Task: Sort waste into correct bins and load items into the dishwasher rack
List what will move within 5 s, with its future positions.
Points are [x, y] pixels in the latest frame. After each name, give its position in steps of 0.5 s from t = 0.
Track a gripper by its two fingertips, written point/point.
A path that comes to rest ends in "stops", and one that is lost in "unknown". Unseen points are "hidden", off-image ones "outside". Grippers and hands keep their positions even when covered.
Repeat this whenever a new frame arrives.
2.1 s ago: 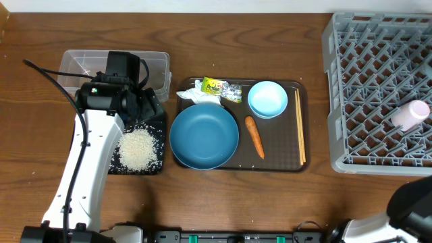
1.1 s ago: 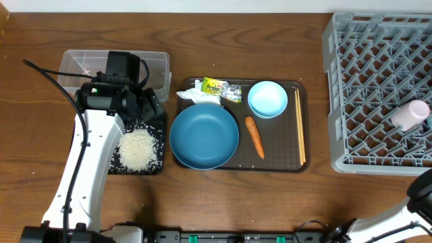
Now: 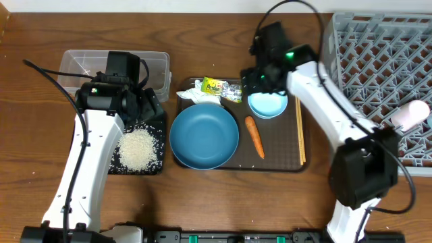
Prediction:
small light blue bowl: [267, 99] [267, 99] [271, 100] [305, 75] [359, 32] [386, 28] [386, 43] [389, 50] [391, 60] [393, 68] [396, 72]
robot's right gripper: [242, 88]/[265, 85] [241, 108]/[261, 105] [249, 109]/[256, 108] [268, 80]/[268, 80] [347, 28]/[347, 28] [392, 27]/[392, 27] [384, 43]/[384, 43] [396, 48]/[396, 48] [413, 51]/[412, 55] outside [387, 29]/[403, 53]

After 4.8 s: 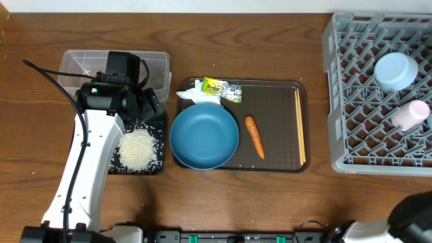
robot's right gripper: outside [296, 54]/[324, 66] [247, 81]/[281, 80] [230, 85]/[263, 82] [226, 91]/[258, 89] [239, 89]/[267, 90] [226, 99]/[252, 96] [212, 112]/[240, 101] [219, 113]/[239, 107] [217, 121]/[236, 115] [219, 127]/[233, 123]

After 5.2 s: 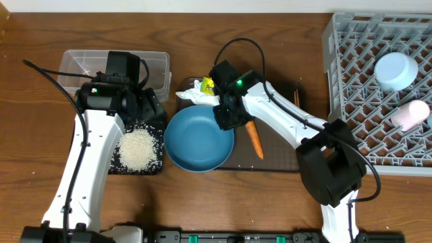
dark blue plate: [199, 138] [210, 131] [221, 124] [228, 120] [228, 120] [228, 120] [230, 119] [235, 117] [245, 114] [268, 88] [366, 34]
robot's right gripper: [225, 125]/[229, 124] [238, 124]/[238, 124] [264, 100]/[264, 100] [250, 104]/[270, 98] [214, 134]/[233, 116] [211, 159]/[226, 139] [213, 157]/[224, 142] [219, 144]/[219, 144] [216, 140]/[216, 140] [233, 101]/[233, 101] [351, 31]/[351, 31]

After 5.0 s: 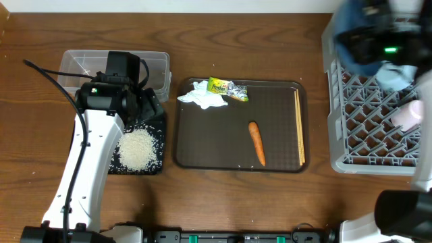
dark blue plate: [359, 36] [412, 26] [425, 36] [423, 35] [425, 43] [427, 51] [428, 56] [428, 62] hidden hidden [428, 64]
robot's right gripper: [342, 35]/[342, 35] outside outside outside outside outside outside outside [355, 39]/[381, 61] [272, 81]/[304, 88] [295, 59]/[330, 66]

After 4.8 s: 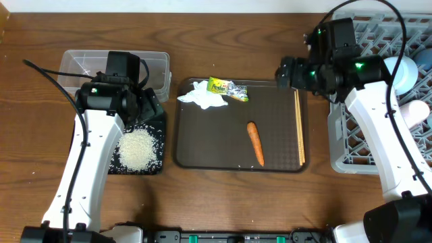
orange carrot: [255, 143] [255, 143] [255, 143] [255, 143] [255, 143] [255, 143] [255, 143] [249, 141] [234, 135] [219, 130] [152, 132]
robot's left gripper: [116, 123]/[150, 108] [117, 120]/[150, 105] [157, 122]/[184, 100] [222, 136]/[254, 125] [236, 146]/[263, 138] [237, 132]/[264, 126] [236, 133]/[263, 130] [243, 136]/[261, 135] [248, 136]/[255, 136] [208, 119]/[216, 117] [128, 122]/[134, 116]
robot's right gripper: [278, 72]/[312, 78] [338, 53]/[376, 65] [344, 53]/[382, 66] stops

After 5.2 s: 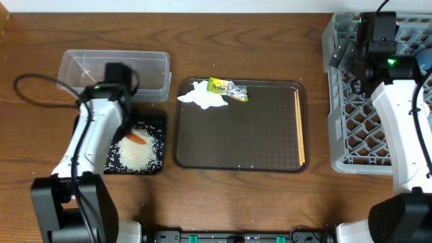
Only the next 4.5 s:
orange carrot: [126, 134] [130, 153] stops
wooden chopstick: [298, 128] [298, 128] [298, 128] [298, 128] [298, 128] [291, 128] [286, 128] [284, 128] [284, 123] [298, 103]
robot's left gripper: [114, 134]/[119, 127] [116, 151]/[124, 137] [109, 140]/[124, 116] [85, 147]/[98, 115] stops
robot's right gripper: [345, 53]/[382, 66] [345, 53]/[382, 66] [345, 53]/[382, 66] [337, 52]/[374, 64] [286, 73]/[316, 83] [269, 118]/[299, 124] [273, 117]/[294, 120] [280, 118]/[285, 119] [280, 122]/[280, 122] [296, 91]/[296, 91]

